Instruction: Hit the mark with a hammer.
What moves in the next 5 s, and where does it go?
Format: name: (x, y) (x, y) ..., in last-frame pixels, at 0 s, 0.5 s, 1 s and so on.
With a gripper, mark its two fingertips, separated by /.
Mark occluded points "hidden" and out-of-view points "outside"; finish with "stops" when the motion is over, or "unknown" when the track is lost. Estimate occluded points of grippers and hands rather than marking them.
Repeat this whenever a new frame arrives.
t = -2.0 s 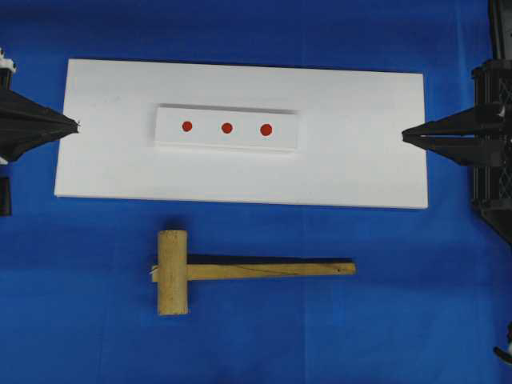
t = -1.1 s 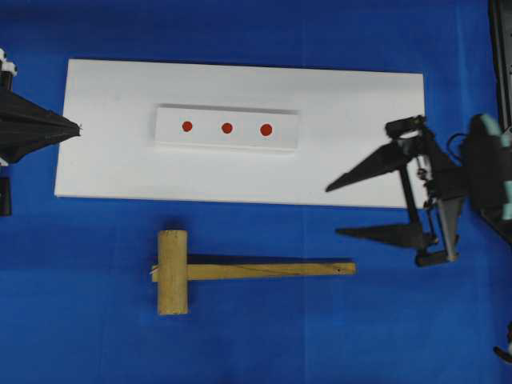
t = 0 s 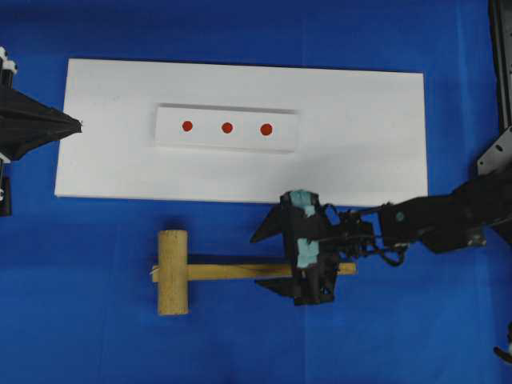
wooden mallet: (254, 272) (254, 272) (252, 269) (254, 260) (256, 241) (256, 155) (252, 141) (248, 128) (246, 115) stops
left gripper: (82, 123)/(82, 130) (82, 124)/(82, 131) (82, 123)/(82, 130) (78, 122)/(78, 130) (78, 124)/(78, 131) (78, 125)/(78, 132) (78, 125)/(78, 132) (78, 125)/(78, 133) (78, 126)/(78, 133) (83, 95)/(81, 140) (124, 83)/(129, 134)
right gripper: (250, 241)/(254, 282) (243, 251)/(246, 290) (241, 257)/(241, 276) (242, 249)/(242, 267) (246, 229)/(248, 249) (244, 148)/(243, 166) (239, 131)/(241, 150) (234, 115)/(238, 136) (230, 100)/(235, 122) stops

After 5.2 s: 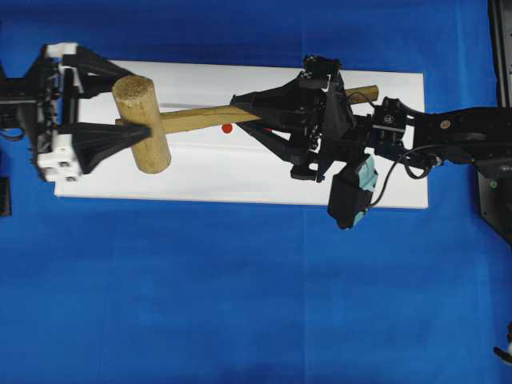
wooden mallet: (246, 116) (246, 116) (246, 111) (244, 113) (244, 122) (245, 126) (245, 126) (256, 124) (269, 122) (275, 120) (267, 109)
left gripper: (142, 79)/(151, 131) (177, 86)/(179, 127) (178, 93)/(180, 122) (178, 98)/(180, 130) (179, 108)/(179, 144) (179, 111)/(178, 148) (179, 111)/(178, 148) (154, 106)/(154, 149) (118, 101)/(117, 152) (73, 107)/(72, 157) (71, 109)/(70, 158)
right gripper: (230, 102)/(235, 123) (230, 101)/(235, 123) (234, 89)/(232, 119) (244, 76)/(242, 123) (253, 83)/(251, 132) (254, 104)/(253, 137) (253, 121)/(253, 134) (268, 119)/(267, 133) (285, 117)/(282, 132) (291, 115)/(286, 130) (283, 106)/(278, 120)

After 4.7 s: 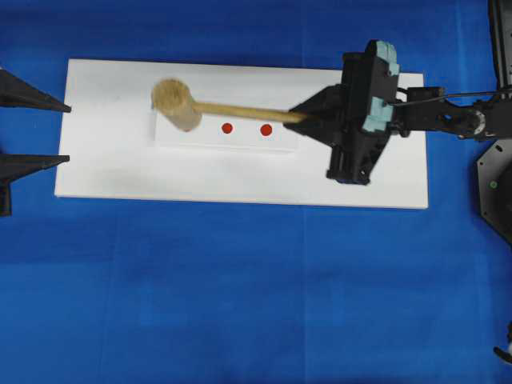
wooden mallet: (272, 114) (264, 106) (266, 129) (297, 105) (305, 126) (312, 114) (327, 127) (343, 141) (351, 124) (341, 120) (285, 122)
right gripper: (288, 110)/(283, 125) (280, 102)/(274, 117) (279, 126)/(274, 140) (311, 101)/(306, 116) (316, 123)/(310, 136) (322, 112)/(317, 125) (338, 124)/(333, 138) (354, 138)/(349, 151) (362, 120)/(356, 135) (351, 115)/(345, 130) (298, 116)/(294, 132)

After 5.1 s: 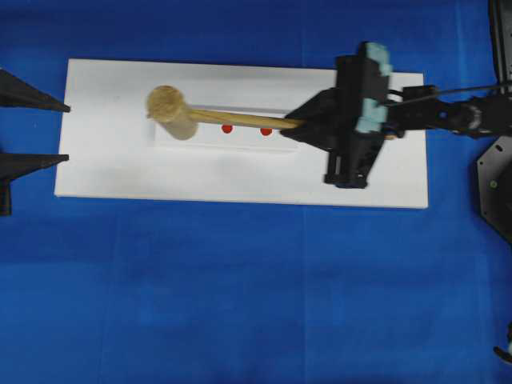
wooden mallet: (270, 122) (243, 128) (243, 128) (243, 128) (243, 127) (240, 131) (244, 130) (248, 129) (248, 134) stops
left gripper: (70, 109)/(69, 158) (73, 100)/(74, 149) (120, 97)/(123, 148) (161, 97)/(163, 144) (178, 103)/(179, 136) (176, 104)/(179, 137) (178, 105)/(182, 134) (180, 115)/(185, 128) (181, 127)/(186, 131) (180, 128)/(184, 133) (173, 120)/(183, 132)
right gripper: (284, 117)/(280, 132) (258, 122)/(255, 137) (258, 122)/(254, 137) (258, 122)/(254, 137) (258, 121)/(254, 137) (256, 102)/(251, 137) (252, 97)/(249, 142) (249, 99)/(248, 146) (250, 101)/(250, 144) (249, 124)/(253, 143) (249, 122)/(252, 142)

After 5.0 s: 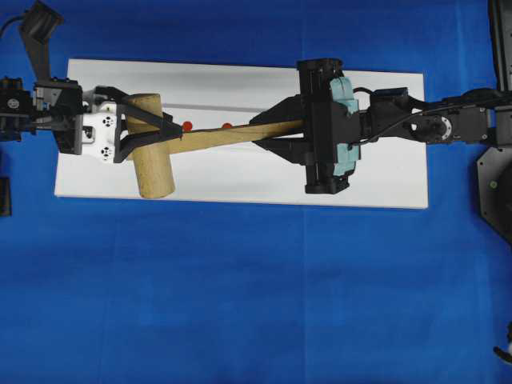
wooden mallet: (249, 136) (260, 137) (271, 132) (271, 148) (268, 191) (263, 246) (258, 262) (254, 270) stops
left gripper: (173, 119)/(182, 132) (143, 120)/(159, 136) (128, 118)/(134, 137) (124, 108)/(128, 144) (123, 98)/(127, 146) (122, 94)/(126, 142) stops
right gripper: (249, 122)/(252, 142) (261, 123)/(263, 143) (273, 121)/(274, 141) (274, 138)/(274, 158) (272, 181)/(272, 200) (267, 235)/(267, 253) (260, 252)/(260, 269) (258, 260)/(258, 276) (258, 261)/(258, 278) (258, 261)/(258, 279) (258, 251)/(260, 289)

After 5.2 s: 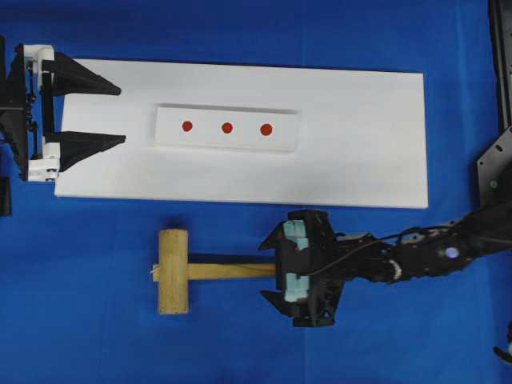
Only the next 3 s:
left gripper: (122, 91)/(126, 139) (122, 91)/(126, 139) (122, 91)/(126, 139) (111, 89)/(115, 137) (86, 86)/(89, 136) (71, 98)/(72, 148) (56, 110)/(55, 160)
right gripper: (258, 248)/(260, 292) (272, 185)/(271, 229) (285, 121)/(282, 166) (322, 83)/(319, 132) (386, 86)/(385, 140) (406, 102)/(405, 154) (426, 118)/(426, 167)

